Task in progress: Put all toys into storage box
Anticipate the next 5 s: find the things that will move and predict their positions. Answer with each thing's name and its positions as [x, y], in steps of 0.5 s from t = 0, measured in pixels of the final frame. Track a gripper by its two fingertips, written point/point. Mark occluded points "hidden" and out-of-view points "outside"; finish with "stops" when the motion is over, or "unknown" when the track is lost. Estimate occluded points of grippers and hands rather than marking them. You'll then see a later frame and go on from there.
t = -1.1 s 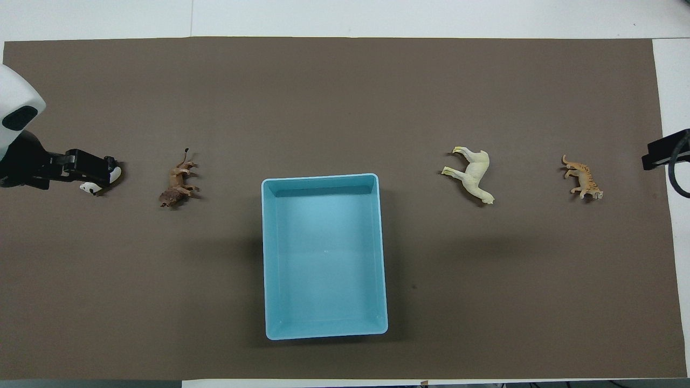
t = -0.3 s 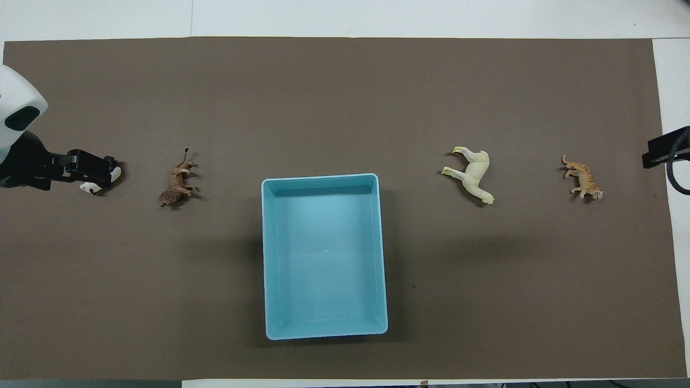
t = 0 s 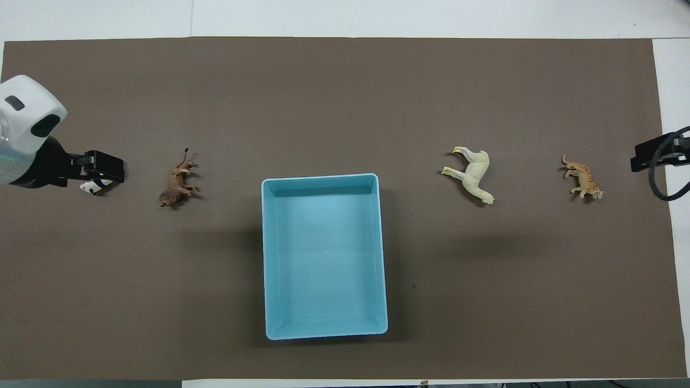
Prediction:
brown toy lion: [179, 183] [179, 183] [179, 183] [179, 183] [179, 182] [176, 174] [237, 182] [344, 229] [347, 247] [347, 247] hidden
orange toy tiger: [582, 179] [582, 179] [582, 179] [582, 179] [583, 178] [586, 174] [585, 173] [579, 148] [534, 142] [401, 177] hidden
robot's left gripper: [117, 175]/[63, 179] [162, 190]/[119, 194] [179, 175]/[141, 183] [196, 178]/[159, 186] [195, 182]/[176, 185] [185, 167]/[173, 171] [278, 192]/[266, 200] [307, 212]/[273, 234] [152, 177]/[107, 188] [103, 185]/[59, 183] [98, 191]/[56, 187]
robot's right gripper: outside/[637, 165] [652, 189]/[604, 194] [627, 182]/[585, 190] [610, 176]/[572, 188] [608, 179]/[573, 191] [600, 179]/[577, 187] [598, 173]/[576, 182] [633, 150]/[607, 161] [532, 160]/[501, 167] [354, 219]/[326, 224] [351, 234]/[311, 237]

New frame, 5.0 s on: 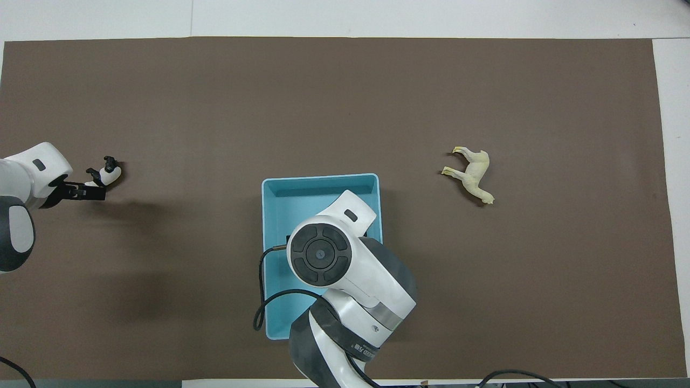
orange toy tiger: hidden [314, 263] [314, 263] [314, 263] [314, 263] [314, 263] [310, 268] [308, 271] [307, 274] [302, 282] [300, 286]
black and white toy panda: [102, 177] [102, 177] [102, 177] [103, 173] [156, 164] hidden [318, 236] [318, 236] hidden [318, 234] [318, 234]
cream toy llama: [471, 175] [471, 175] [471, 175] [471, 175] [471, 175] [471, 175] [465, 167] [379, 204] [322, 247] [314, 261] [310, 264]
robot's left gripper: [97, 191]/[55, 187] [112, 190]/[73, 186] [112, 188]/[81, 185] [106, 183]/[93, 182] [166, 174]/[151, 176] [309, 221]/[295, 227] [302, 213]/[265, 234] [164, 208]/[109, 222] [131, 189]/[74, 199] [122, 187]/[65, 192] [111, 186]/[54, 192]
robot's right gripper: [349, 235]/[311, 238] [421, 182]/[376, 182] [510, 148]/[468, 139] [518, 162]/[480, 150] [492, 170]/[457, 158] [487, 173]/[461, 165] [483, 163]/[467, 158] [384, 187]/[365, 183] [341, 240]/[311, 236] [380, 208]/[335, 197] [525, 137]/[477, 135]

